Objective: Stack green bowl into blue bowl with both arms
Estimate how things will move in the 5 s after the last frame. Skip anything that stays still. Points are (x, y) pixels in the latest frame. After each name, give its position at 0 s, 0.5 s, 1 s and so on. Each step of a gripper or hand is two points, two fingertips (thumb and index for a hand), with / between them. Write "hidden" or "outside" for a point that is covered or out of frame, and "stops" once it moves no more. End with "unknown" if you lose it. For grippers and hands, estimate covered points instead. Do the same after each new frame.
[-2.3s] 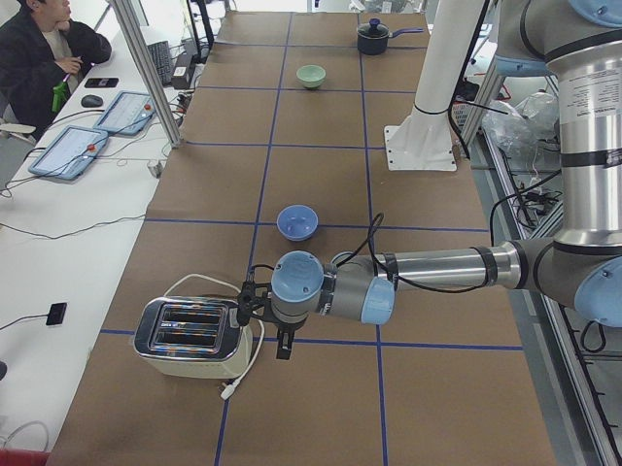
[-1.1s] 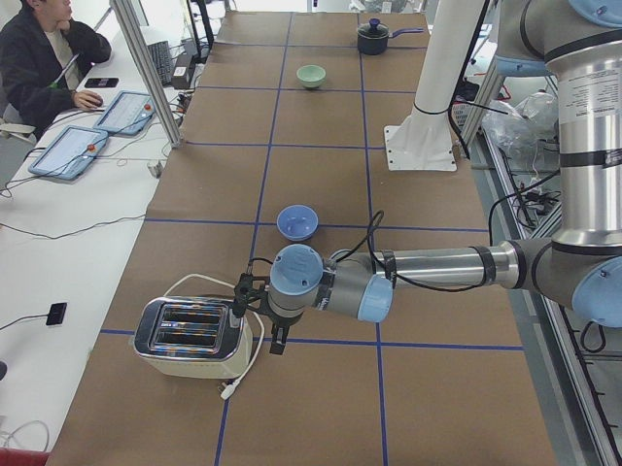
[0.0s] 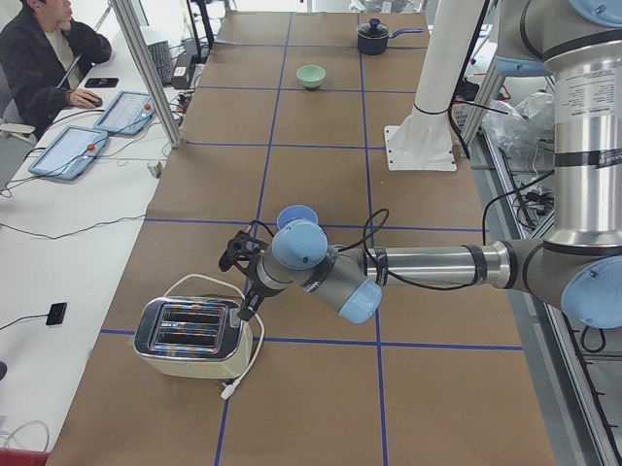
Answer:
blue bowl: (297, 222) (297, 222) hidden hidden (296, 220) (293, 213) (290, 207) (291, 190) (296, 157) (299, 139) (302, 137)
left gripper: (242, 320)/(245, 315) (236, 290)/(239, 285) (252, 273)/(253, 268) (265, 259)/(266, 254) (271, 247)/(273, 243) (275, 238)/(276, 234) (279, 228)/(280, 225) (285, 208)/(285, 206) (294, 173)/(294, 170) (299, 153)/(299, 150) (299, 151)/(299, 148)
right gripper: outside (297, 10)/(298, 8) (295, 26)/(295, 23) (294, 34)/(294, 32) stops

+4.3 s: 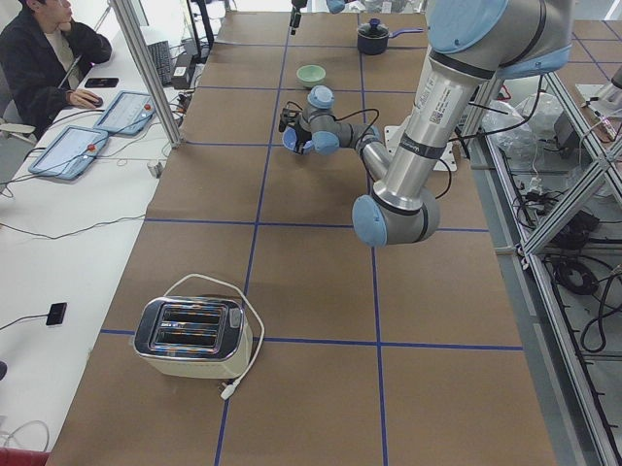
green bowl: (311, 76) (311, 76) (311, 76) (311, 76) (311, 76) (311, 76) (311, 76) (312, 77) (312, 78) (306, 88) (300, 98)
left gripper: (299, 153)/(299, 151) (299, 152)/(299, 149) (299, 150)/(299, 147) (298, 149)/(299, 145) (269, 216)/(273, 212) (239, 286)/(247, 282) (229, 338)/(237, 333) (239, 371)/(245, 365) (249, 403)/(253, 397) (256, 395)/(260, 389) (264, 387)/(266, 381)
right gripper: (293, 35)/(293, 32) (292, 35)/(293, 32) (292, 36)/(293, 33) (292, 36)/(293, 33) (295, 44)/(296, 41) (299, 52)/(299, 49) (302, 59)/(302, 56) (307, 64)/(307, 62) (311, 70)/(311, 67) (306, 80)/(306, 77) (302, 90)/(302, 87)

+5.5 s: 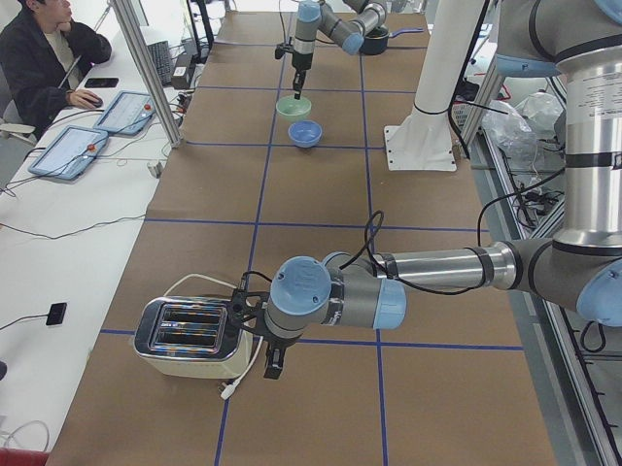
green bowl: (294, 108) (300, 118) (305, 128) stops
left gripper: (271, 379)/(273, 373) (272, 379)/(274, 373) (273, 380)/(275, 374) (274, 379)/(276, 373) (274, 377)/(276, 372) (274, 376)/(276, 370) (274, 375)/(276, 369) (273, 354)/(274, 348) (272, 332)/(275, 326) (271, 325)/(276, 321) (273, 331)/(278, 326)
right gripper: (297, 100)/(297, 97) (303, 109)/(303, 106) (308, 118)/(308, 115) (308, 120)/(308, 117) (306, 120)/(306, 117) (297, 113)/(297, 110) (287, 106)/(288, 103) (272, 67)/(273, 64) (271, 40)/(272, 37) outside outside
human hand on the left: (94, 94)/(101, 99) (94, 94)/(101, 99) (94, 94)/(101, 99) (94, 94)/(101, 99) (94, 94)/(101, 99) (94, 94)/(100, 99) (93, 94)/(99, 99) (93, 94)/(99, 99) (93, 94)/(99, 99) (93, 94)/(99, 99) (79, 92)/(84, 97)

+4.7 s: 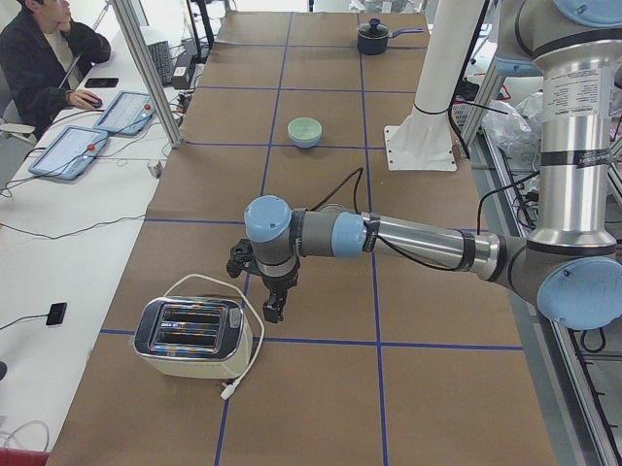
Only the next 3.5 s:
metal stick with green handle: (81, 52) (76, 52) (68, 51) (55, 48) (45, 45) (34, 41) (22, 36) (17, 22)
left gripper: (271, 322)/(277, 318) (274, 335)/(279, 331) (277, 343)/(280, 338) (280, 343)/(281, 337) (279, 342)/(280, 336) (280, 342)/(281, 336) (281, 343)/(282, 338) (284, 345)/(285, 340)
human hand on the left: (93, 94)/(99, 99) (70, 91)/(76, 95) (53, 94)/(59, 98) (48, 103)/(55, 110) (48, 106)/(55, 110) (45, 100)/(52, 104) (40, 89)/(47, 94) (42, 70)/(51, 76)
human hand on the right: (63, 28)/(58, 24) (53, 24)/(50, 15) (45, 27)/(42, 21) (40, 41)/(37, 49) (38, 54)/(36, 67) (39, 66)/(36, 78) (41, 78)/(36, 84) outside

